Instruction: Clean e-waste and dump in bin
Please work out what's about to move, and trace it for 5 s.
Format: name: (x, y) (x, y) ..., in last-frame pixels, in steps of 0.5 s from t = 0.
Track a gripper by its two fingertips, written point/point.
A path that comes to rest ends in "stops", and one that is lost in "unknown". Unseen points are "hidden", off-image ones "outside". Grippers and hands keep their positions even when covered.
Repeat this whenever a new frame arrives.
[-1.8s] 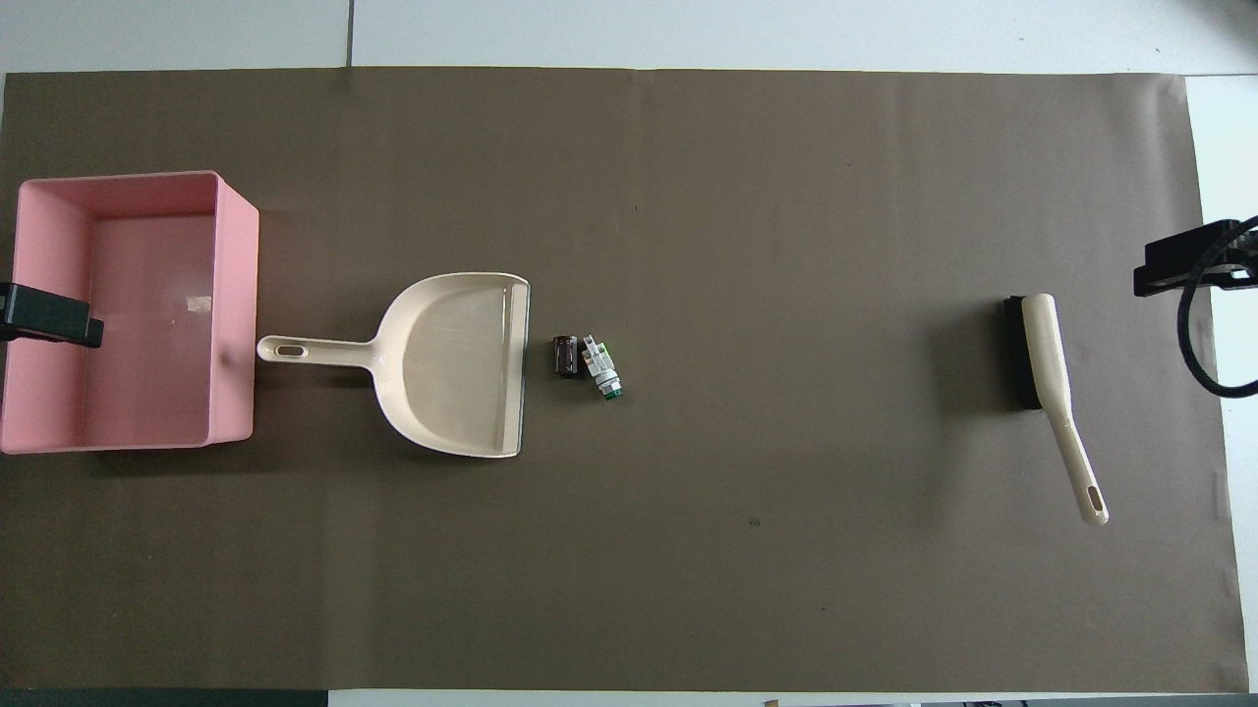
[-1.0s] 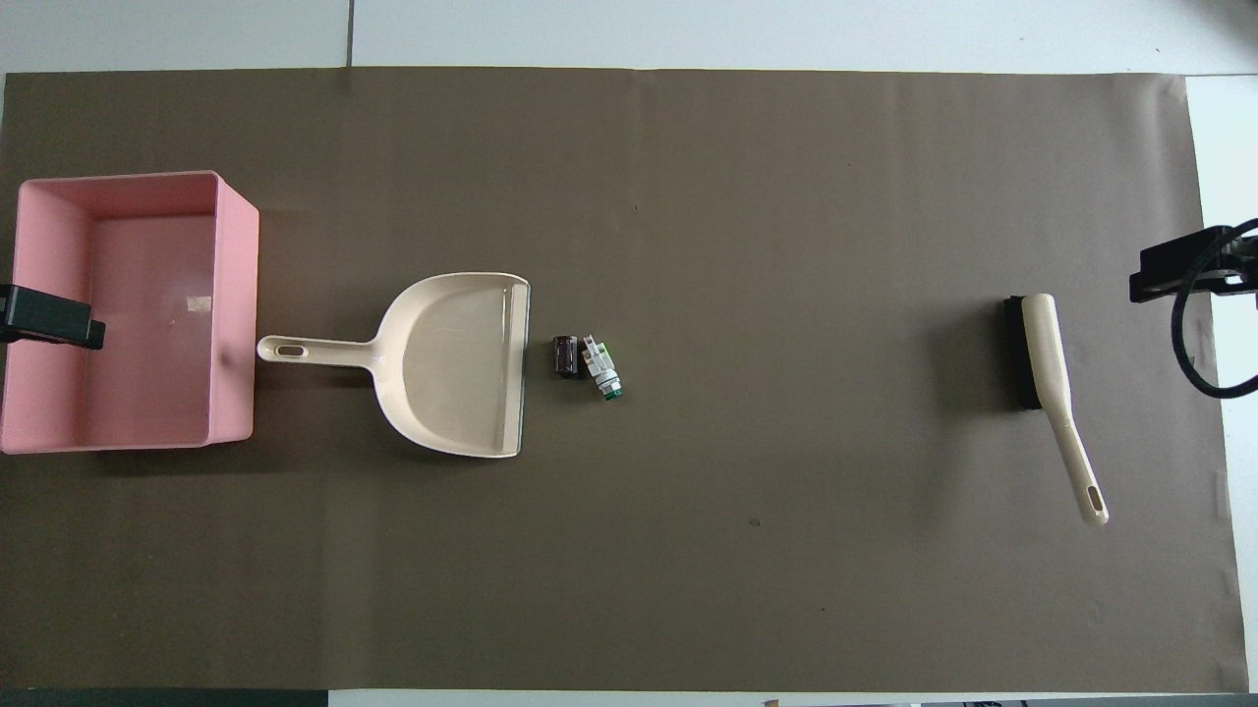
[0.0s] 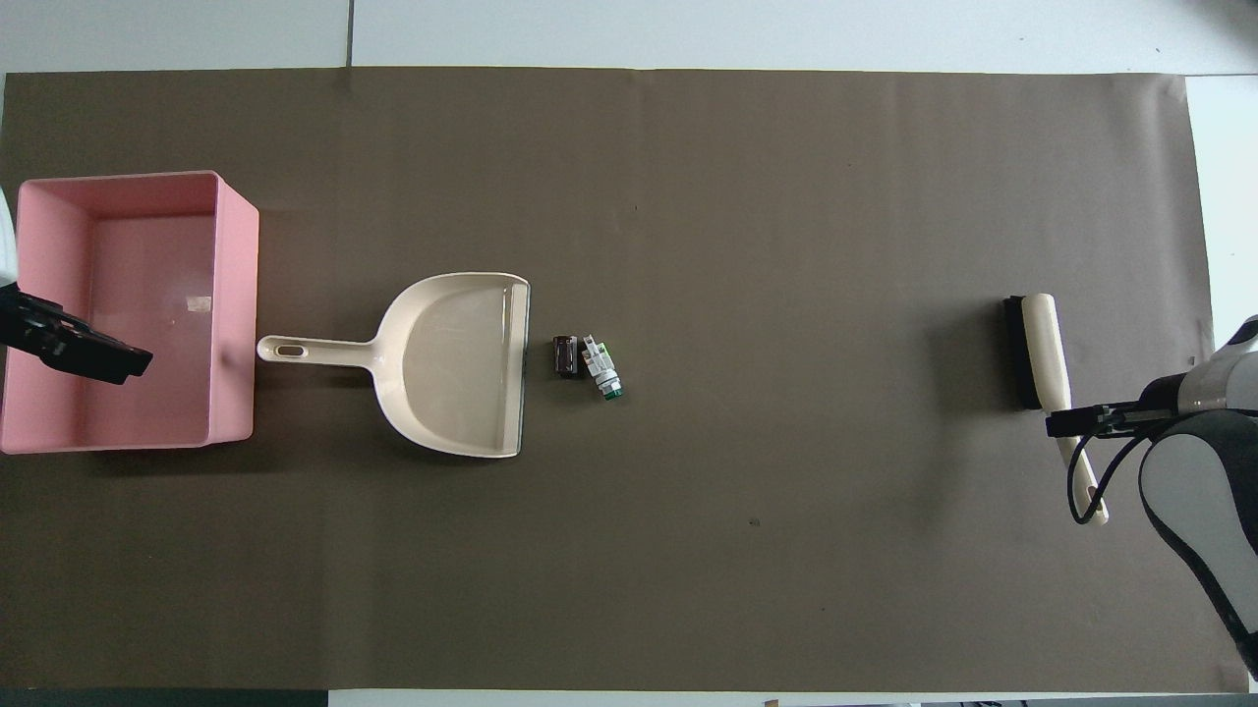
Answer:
beige hand brush with black bristles: (1050, 387) (1050, 387) (1050, 387) (1050, 387) (1054, 363) (963, 355) (806, 383) (727, 415) (685, 418) (627, 423) (541, 436)
dark cylindrical capacitor: (566, 355) (566, 355) (566, 355) (566, 355) (566, 355) (566, 355) (566, 355) (566, 355) (566, 355) (557, 355) (472, 341)
grey and green push-button switch: (601, 367) (601, 367) (601, 367) (601, 367) (601, 367) (601, 367) (601, 367) (601, 367) (601, 367) (583, 367) (490, 395)
robot's left gripper: (122, 358)/(34, 318) (252, 356)/(212, 282) (307, 366)/(294, 294) (331, 383)/(324, 316) (344, 377)/(339, 326) (337, 361)/(334, 335) (329, 356)/(329, 330) (349, 362)/(349, 335) (351, 367)/(351, 341) (359, 369)/(359, 343) (359, 375)/(360, 349)
robot's right gripper: (1133, 417)/(1057, 421) (1108, 433)/(1038, 442) (1101, 443)/(1040, 451) (1091, 451)/(1053, 454) (1084, 450)/(1066, 451) (990, 404)/(969, 406) (810, 461)/(788, 464) (750, 479)/(730, 484) (719, 470)/(699, 474) (643, 474)/(623, 477) (548, 499)/(528, 501)

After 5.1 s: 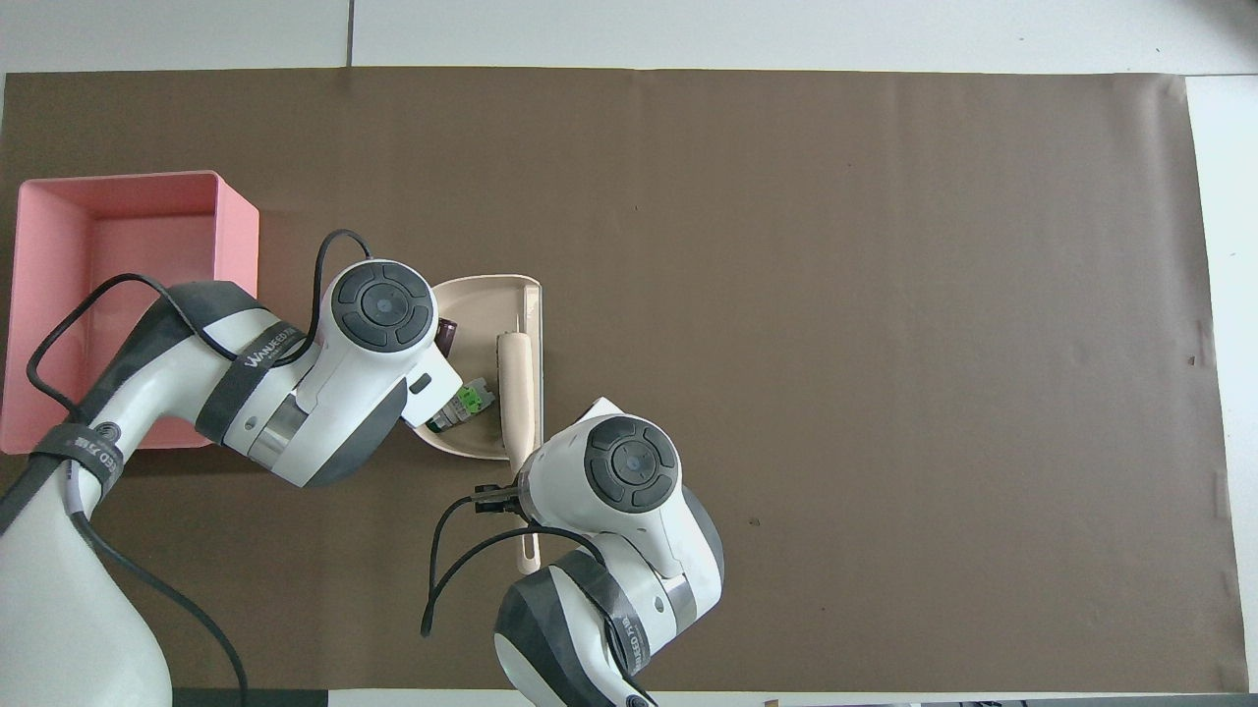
beige dustpan: (448, 365) (450, 362) (414, 348) (291, 303) (137, 281) (40, 294) (26, 307) (16, 315) (37, 323) (169, 336) (343, 353)
beige hand brush with black bristles: (519, 440) (515, 435) (712, 368) (939, 318) (1015, 346) (1050, 365) (1049, 370) stops
dark cylindrical capacitor: (444, 336) (433, 332) (393, 321) (269, 278) (116, 258) (21, 265) hidden (201, 320) (201, 320) hidden hidden
grey and green push-button switch: (462, 405) (460, 399) (422, 389) (303, 351) (155, 331) (48, 337) (49, 341) (139, 321) (183, 310) hidden (183, 310)
robot's left gripper: (359, 374)/(360, 349) (361, 367)/(362, 342) (317, 357)/(319, 330) (177, 317)/(177, 287) (4, 304)/outside outside outside outside outside (20, 318)/(30, 284) (261, 342)/(266, 313)
robot's right gripper: (532, 499)/(512, 501) (523, 498)/(502, 500) (728, 442)/(704, 442) (983, 392)/(960, 393) (1058, 412)/(1038, 411) (1068, 434)/(1048, 434) (1070, 439)/(1050, 439) (1064, 440)/(1044, 441) (1074, 412)/(1008, 419) (1110, 330)/(1026, 342) (1251, 293)/(1142, 290)

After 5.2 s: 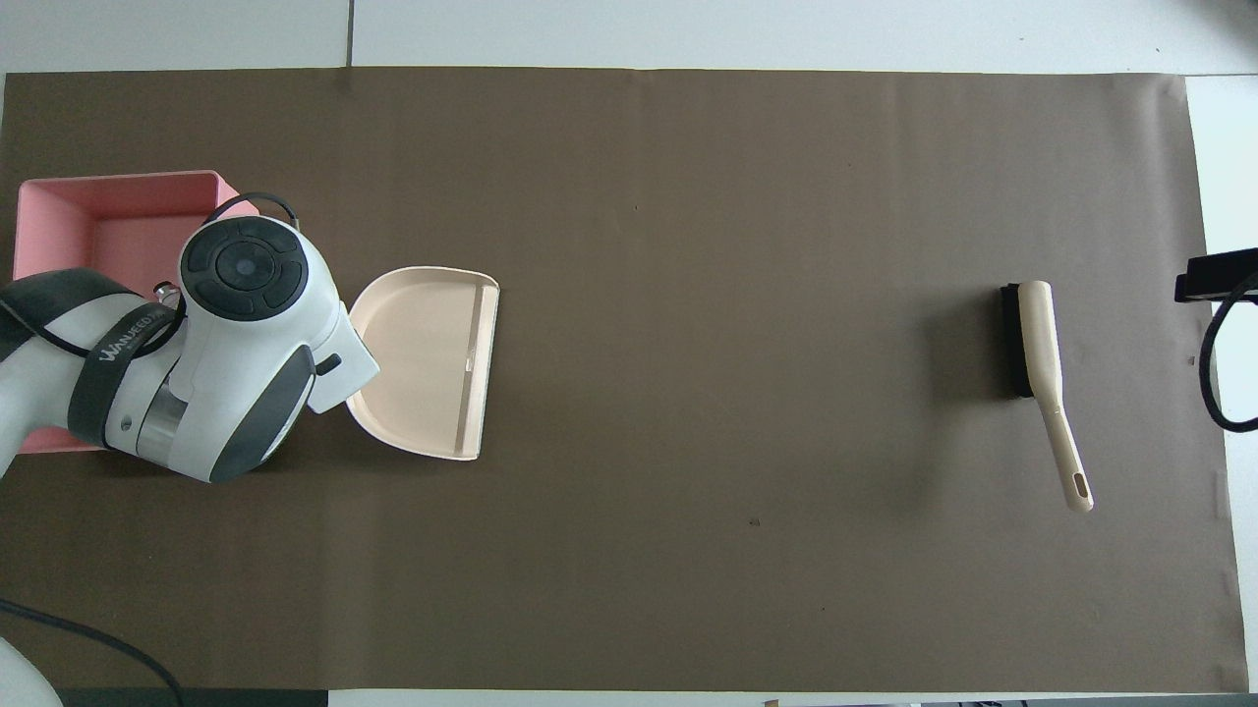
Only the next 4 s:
robot's left gripper: (298, 350)/(303, 322) (325, 354)/(330, 328) (321, 359)/(328, 311) (243, 393)/(196, 329) (213, 339)/(130, 322) (106, 303)/(3, 295) (111, 315)/(5, 311) (122, 317)/(17, 313) (152, 317)/(46, 315)
robot's right gripper: outside/(1184, 287) outside/(1175, 273) outside/(1168, 294) outside/(1161, 302) outside/(1145, 302) (1251, 314)/(1132, 304) stops

